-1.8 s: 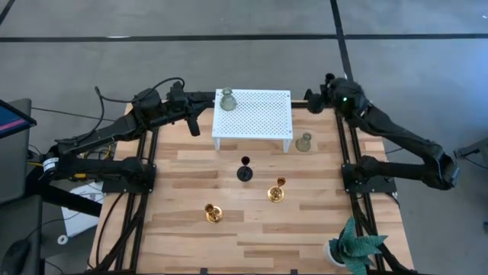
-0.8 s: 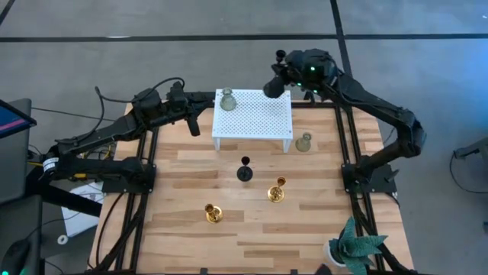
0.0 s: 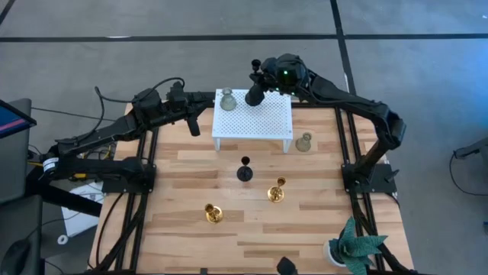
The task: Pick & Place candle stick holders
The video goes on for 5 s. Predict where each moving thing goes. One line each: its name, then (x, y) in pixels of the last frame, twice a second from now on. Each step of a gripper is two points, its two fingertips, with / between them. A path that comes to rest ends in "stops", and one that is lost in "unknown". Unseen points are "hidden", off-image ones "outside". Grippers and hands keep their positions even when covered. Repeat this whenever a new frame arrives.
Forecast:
robot's right gripper: (250, 76)/(250, 76) (246, 81)/(246, 81) (248, 78)/(248, 78) (249, 78)/(249, 78) (248, 77)/(248, 77) (248, 78)/(249, 78) (248, 79)/(249, 78) (247, 80)/(250, 77) (246, 84)/(253, 77) (247, 97)/(254, 89) (254, 94)/(261, 84)

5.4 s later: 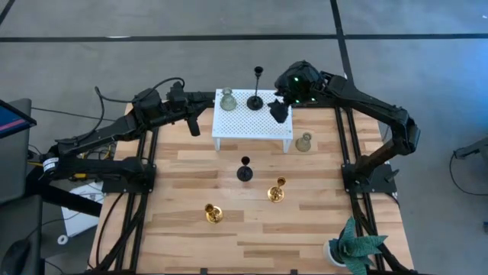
robot's right gripper: (267, 106)/(274, 96) (265, 116)/(271, 105) (263, 120)/(268, 110) (272, 139)/(277, 129) (290, 156)/(295, 145) (306, 146)/(311, 134) (311, 152)/(317, 140) (298, 183)/(302, 168) (294, 189)/(299, 176) (303, 176)/(307, 167) (301, 177)/(305, 170)

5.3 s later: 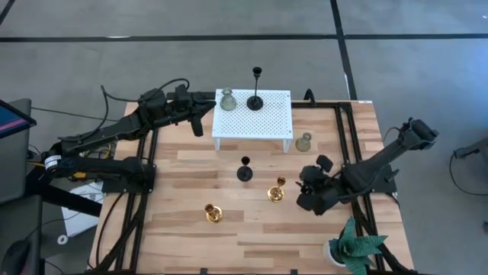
gold candlestick holder: (277, 190) (277, 190) (277, 190) (277, 190) (278, 190) (281, 184) (283, 167) (282, 139) (277, 106) (279, 89) (281, 86)
robot's right gripper: (296, 182)/(300, 175) (285, 194)/(289, 184) (275, 196)/(281, 186) (270, 191)/(275, 182) (272, 188)/(273, 186) (277, 180)/(278, 180) (281, 163)/(281, 163) (280, 132)/(280, 132) (277, 96)/(277, 96) (279, 76)/(279, 76) (275, 76)/(275, 76)

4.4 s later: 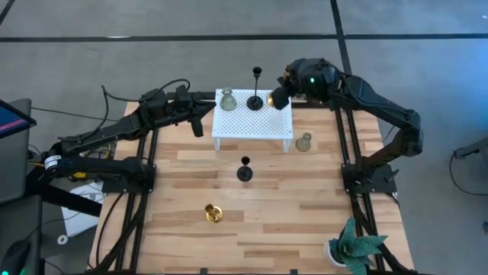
robot's right gripper: (279, 79)/(279, 79) (277, 75)/(277, 75) (275, 78)/(275, 78) (276, 77)/(276, 77) (276, 79)/(276, 79) (275, 80)/(276, 80) (276, 79)/(276, 79) (275, 81)/(277, 79) (277, 88)/(279, 87) (275, 92)/(280, 87) (280, 100)/(287, 93)

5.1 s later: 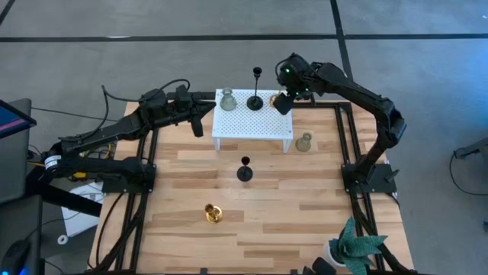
robot's right gripper: (280, 101)/(287, 94) (284, 103)/(290, 96) (300, 110)/(304, 105) (312, 117)/(312, 116) (324, 125)/(324, 125) (320, 136)/(320, 136) (309, 141)/(309, 141) (314, 143)/(314, 143) (311, 143)/(311, 143) (303, 142)/(303, 142) (306, 142)/(306, 142)

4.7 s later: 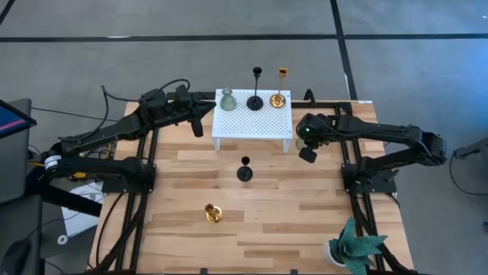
robot's right gripper: (304, 141)/(304, 141) (305, 144)/(305, 144) (303, 138)/(303, 138) (306, 149)/(306, 149) (308, 153)/(308, 153) (307, 152)/(307, 152) (304, 155)/(308, 153) (302, 151)/(312, 146) (302, 150)/(314, 146) (296, 147)/(309, 143) (296, 140)/(309, 137)

